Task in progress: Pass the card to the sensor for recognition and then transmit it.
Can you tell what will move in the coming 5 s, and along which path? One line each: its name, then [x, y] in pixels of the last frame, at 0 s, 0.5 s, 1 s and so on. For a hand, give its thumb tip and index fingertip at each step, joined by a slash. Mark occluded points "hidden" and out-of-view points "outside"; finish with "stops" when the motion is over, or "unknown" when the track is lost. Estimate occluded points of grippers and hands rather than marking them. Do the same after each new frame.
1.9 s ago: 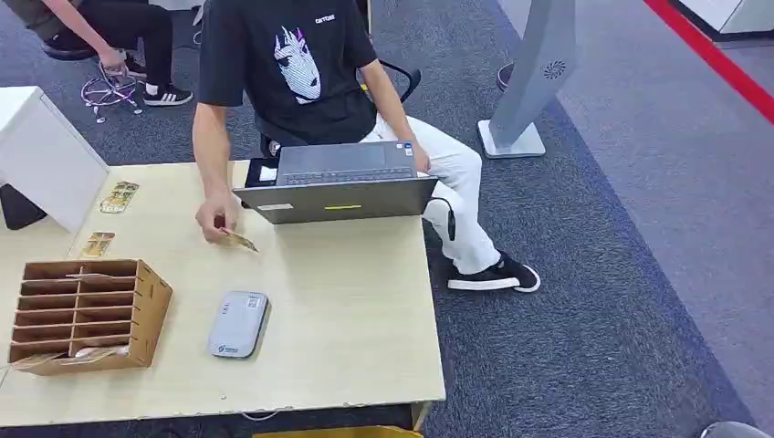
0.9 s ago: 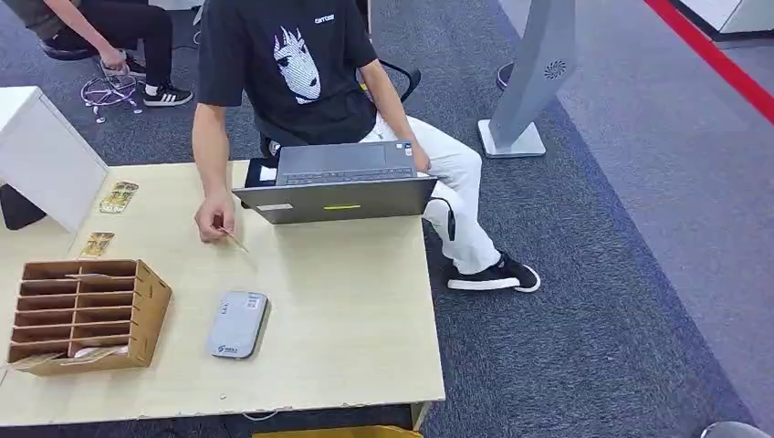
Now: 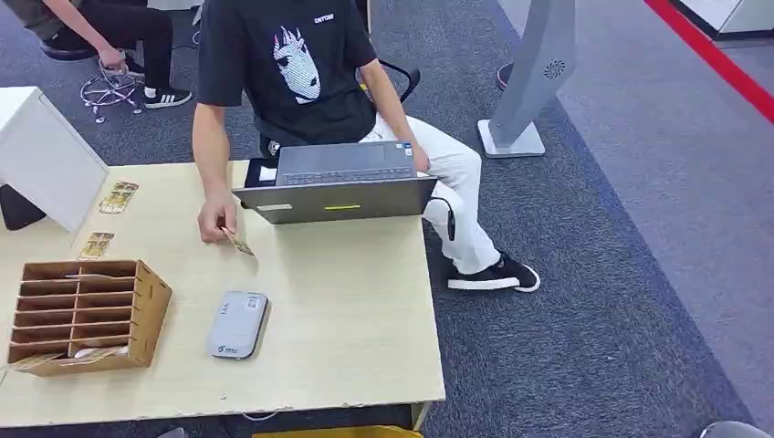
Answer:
yellow printed card: [237, 241] [242, 246] [237, 245] [233, 244] [226, 243] [217, 241] [160, 229] [103, 252] [84, 289] [86, 291] [151, 297]
robot hand: outside outside outside outside outside outside outside [85, 304]/[1, 302] [88, 297]/[20, 281] [90, 298]/[68, 294] [154, 304]/[132, 299]
human hand on the left: [231, 227]/[224, 237] [235, 230]/[230, 240] [231, 230]/[225, 240] [228, 230]/[220, 240] [223, 230]/[213, 240] [215, 227]/[204, 235] [160, 214]/[160, 221] [109, 229]/[122, 238] [101, 258]/[112, 269] [151, 247]/[155, 258] [241, 229]/[241, 238]
human hand on the right: [416, 169]/[424, 177] [416, 169]/[424, 177] [410, 164]/[421, 171] [405, 158]/[418, 165] [403, 155]/[417, 163] [406, 157]/[420, 166] [411, 163]/[426, 171] stops

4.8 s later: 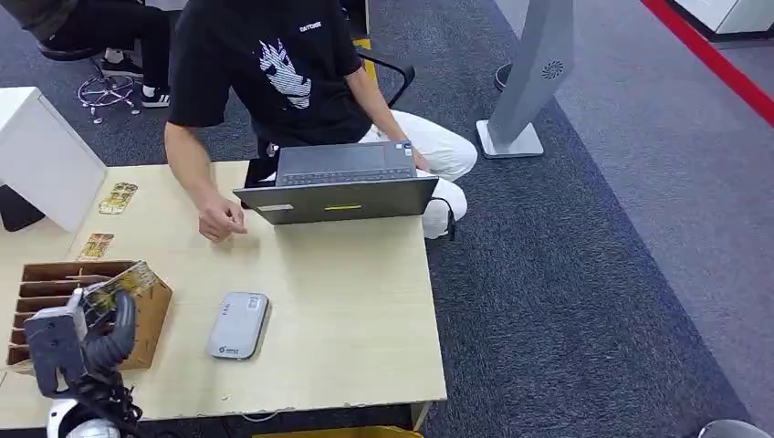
yellow printed card: [118, 287] [183, 313] [181, 335] [186, 331] [205, 287] [220, 295] [212, 294] [175, 259] [145, 235] [128, 226] [183, 197]
wooden slotted organizer: [88, 316] [87, 315] [82, 313] [80, 314] [69, 319] stops
tan card: [35, 361] [34, 360] [29, 357] [27, 358] [17, 365] [16, 366] [17, 365] [17, 365] [17, 365] [17, 365] hidden
robot hand: [123, 294]/[102, 290] [183, 320]/[163, 313] [180, 342]/[165, 330] [185, 338]/[170, 325] [200, 298]/[188, 279] [213, 304]/[203, 285] [205, 302]/[195, 284] [166, 269]/[155, 252] [137, 248]/[126, 230] [124, 245]/[116, 225] [147, 256]/[102, 198]
human hand on the left: [241, 223]/[238, 231] [241, 236]/[244, 244] [240, 237]/[244, 245] [226, 242]/[225, 251] [191, 256]/[174, 267] [133, 244]/[111, 259] [99, 232]/[75, 249] [107, 228]/[83, 245] [115, 222]/[100, 238] [124, 216]/[134, 228] [185, 185]/[181, 196]

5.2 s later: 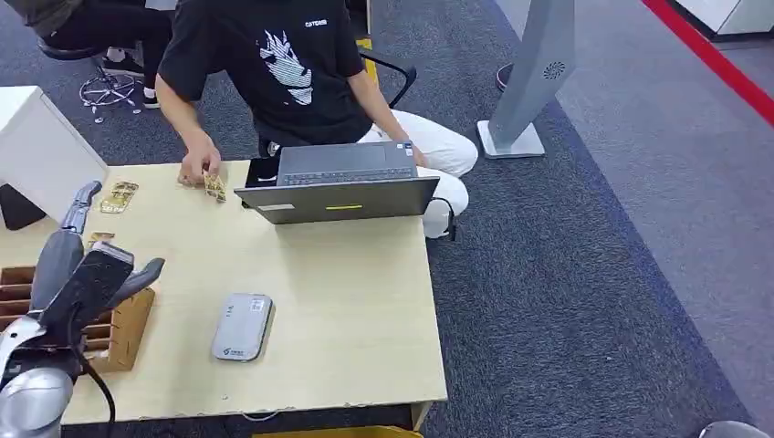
robot hand: [160, 263]/[96, 185] [71, 294]/[36, 258] [15, 323]/[0, 310] [9, 340]/[0, 323] [8, 328]/[0, 318] [13, 326]/[0, 319] [16, 320]/[2, 319] [21, 316]/[7, 318] [28, 313]/[12, 317] [42, 315]/[27, 319] [40, 322]/[25, 325]
human hand on the left: [214, 171]/[202, 180] [218, 174]/[205, 182] [222, 177]/[208, 184] [225, 179]/[210, 185] [219, 177]/[208, 182] [212, 172]/[203, 178] [213, 173]/[206, 179] [223, 173]/[230, 173] [237, 173]/[265, 162] [237, 172]/[261, 161] [239, 169]/[250, 166]
human hand on the right: [411, 163]/[423, 172] [386, 152]/[395, 160] [366, 145]/[372, 154] [356, 144]/[361, 154] [361, 137]/[369, 148] [347, 132]/[351, 145] [330, 131]/[333, 143] [324, 134]/[326, 146] [322, 138]/[323, 150] [308, 139]/[306, 151] [294, 144]/[289, 155]

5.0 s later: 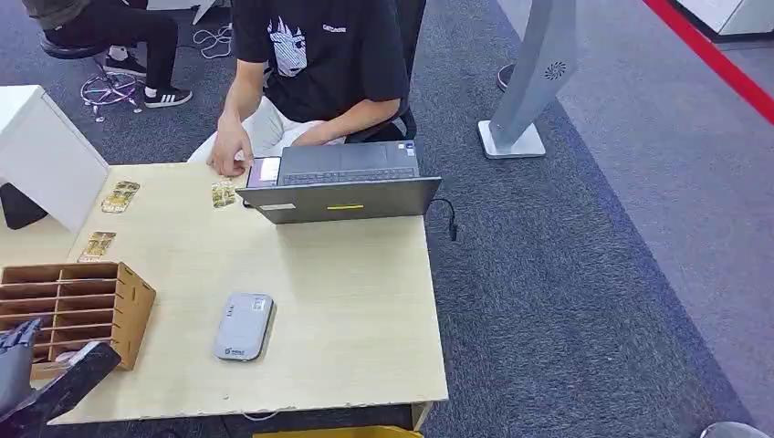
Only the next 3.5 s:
tan card: [17, 365] [26, 366] [39, 342] hidden hidden [7, 225] [21, 217] [44, 191]
robot hand: [40, 322]/[25, 325] [53, 363]/[59, 347] [36, 351]/[35, 332] outside outside [2, 238]/[1, 220] [14, 234]/[4, 217] [36, 241]/[0, 224]
human hand on the left: [239, 169]/[250, 166] [236, 173]/[247, 175] [240, 171]/[256, 166] [243, 167]/[262, 158] [122, 180]/[135, 194] [5, 198]/[14, 230] [23, 213]/[35, 223] [24, 192]/[42, 197]
human hand on the right: [294, 144]/[289, 155] [286, 143]/[278, 154] stops

